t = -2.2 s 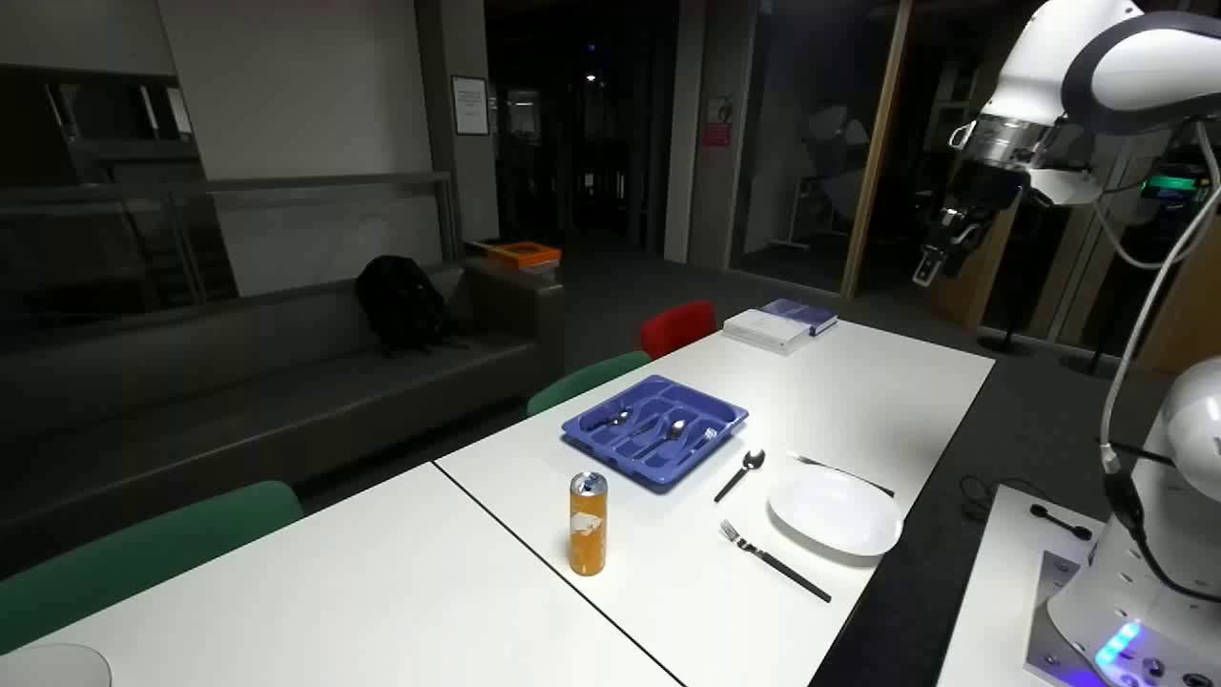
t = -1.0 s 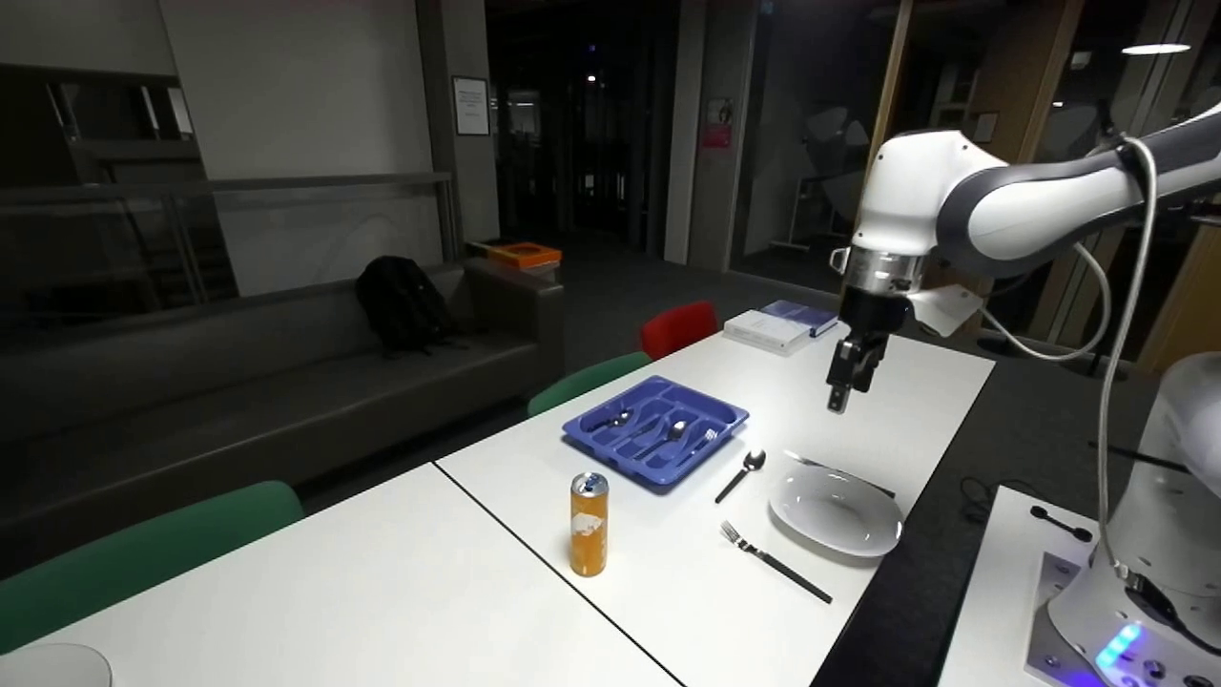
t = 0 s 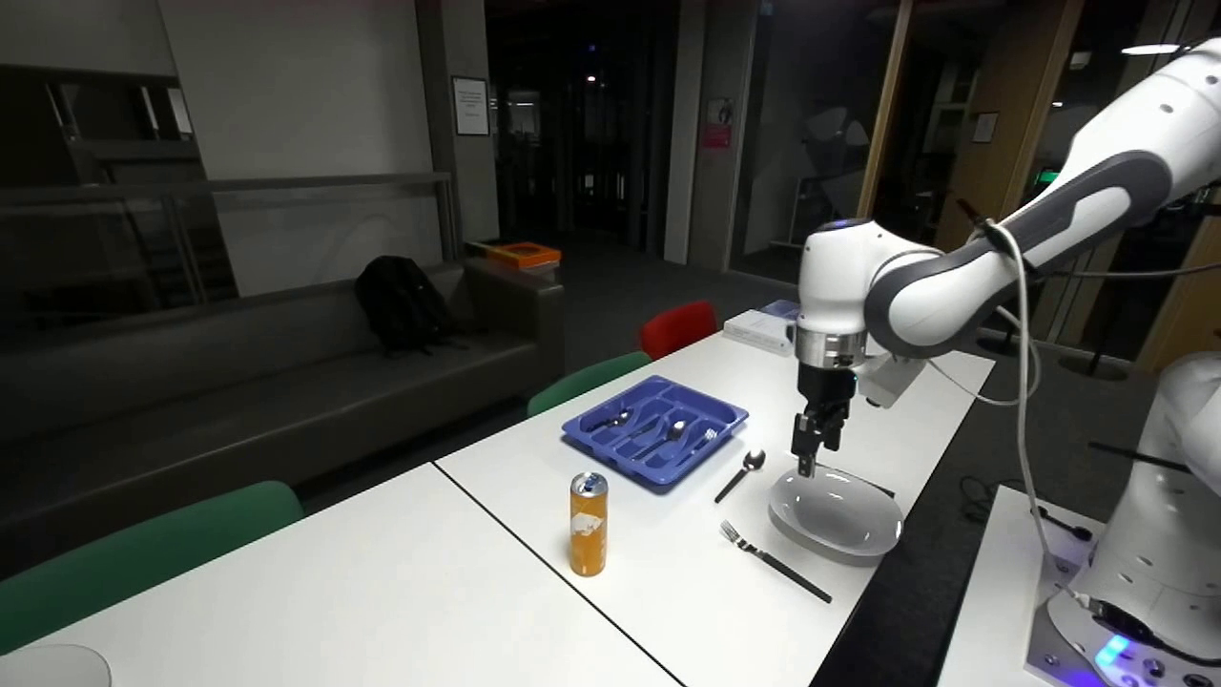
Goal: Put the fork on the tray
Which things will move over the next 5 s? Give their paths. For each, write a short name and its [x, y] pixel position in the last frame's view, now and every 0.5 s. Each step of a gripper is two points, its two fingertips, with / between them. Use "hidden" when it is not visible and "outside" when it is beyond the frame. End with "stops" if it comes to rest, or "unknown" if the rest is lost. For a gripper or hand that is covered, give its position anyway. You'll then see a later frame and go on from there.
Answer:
black-handled fork: [775, 561] [775, 561] [775, 561] [775, 561] [775, 561] [775, 561] [775, 561] [774, 562] [772, 563] [771, 545] [794, 476]
gripper: [828, 448]/[804, 474] [804, 510]/[778, 538] [787, 538]/[755, 563] [797, 547]/[762, 574] [815, 544]/[786, 579] [803, 547]/[784, 581] [795, 559]/[784, 583] [789, 566]/[784, 578] [789, 570]/[787, 575] [787, 555]/[784, 561] [810, 475]/[805, 479]

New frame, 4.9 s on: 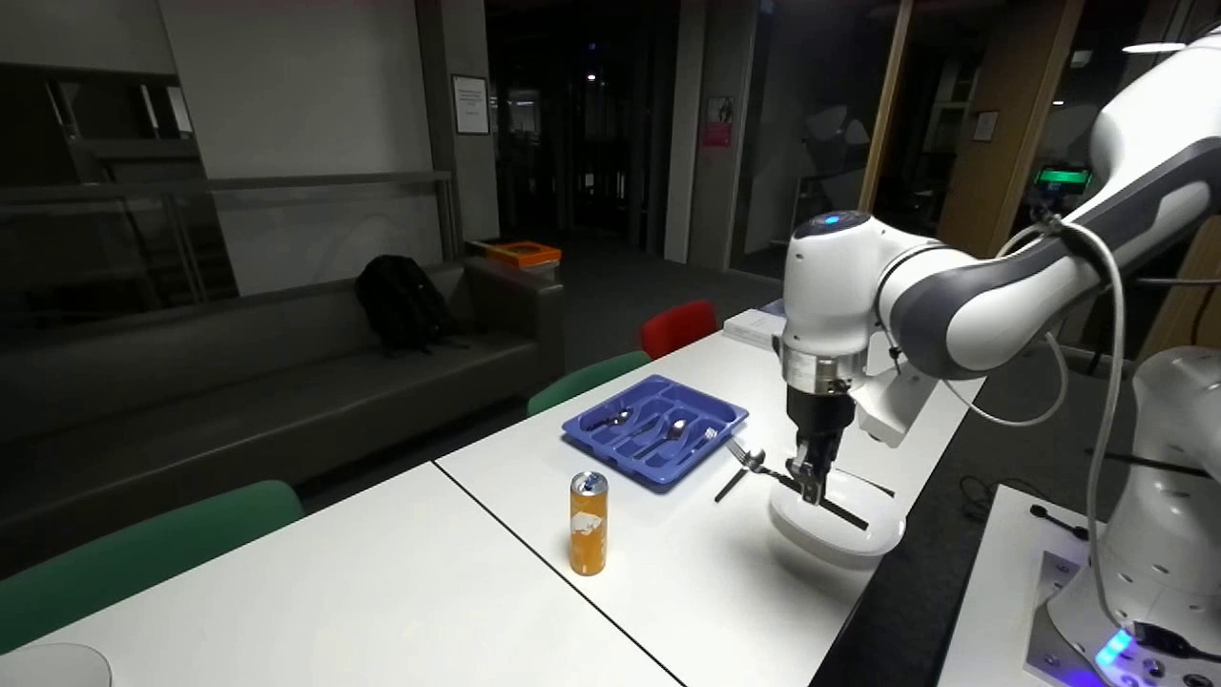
black-handled fork: [796, 485] [791, 452] [774, 423] [749, 395] [725, 368] [702, 356] [700, 352] [700, 362] [693, 386] [684, 398] [680, 402]
gripper: [811, 497]/[807, 502] [798, 443]/[792, 446] [798, 447]/[793, 450] [771, 429]/[765, 430] [728, 380]/[722, 378] [698, 370]/[693, 366] [695, 364]/[689, 360] [700, 370]/[696, 365] [695, 392]/[691, 388] [686, 400]/[681, 397] [685, 400]/[681, 397]

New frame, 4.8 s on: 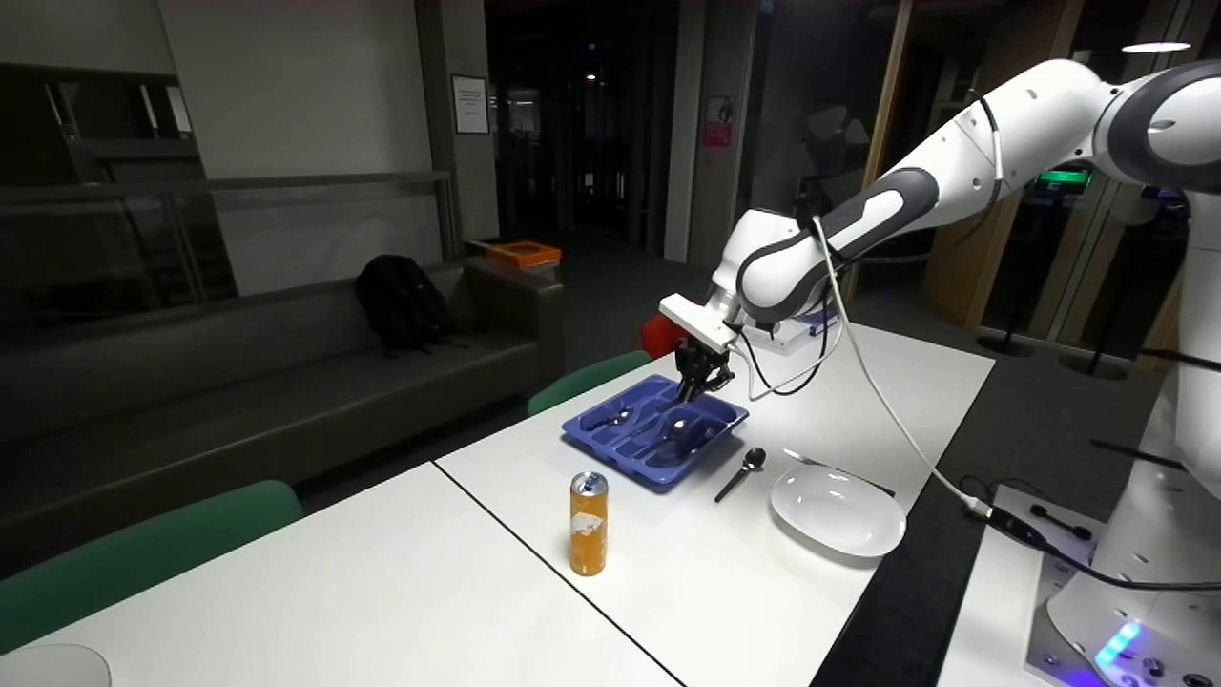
black-handled fork: [681, 397] [678, 409] [674, 421] [671, 432] [670, 436] [668, 441] [668, 445] stops
gripper: [685, 400]/[681, 397] [686, 403]/[681, 399] [680, 415]/[675, 413] [679, 434]/[674, 432] [674, 441]/[669, 439] [673, 446]/[668, 444] [675, 444]/[671, 442] [677, 448]/[672, 446] [675, 453]/[668, 450] [680, 453]/[654, 442] [671, 428]/[634, 412]

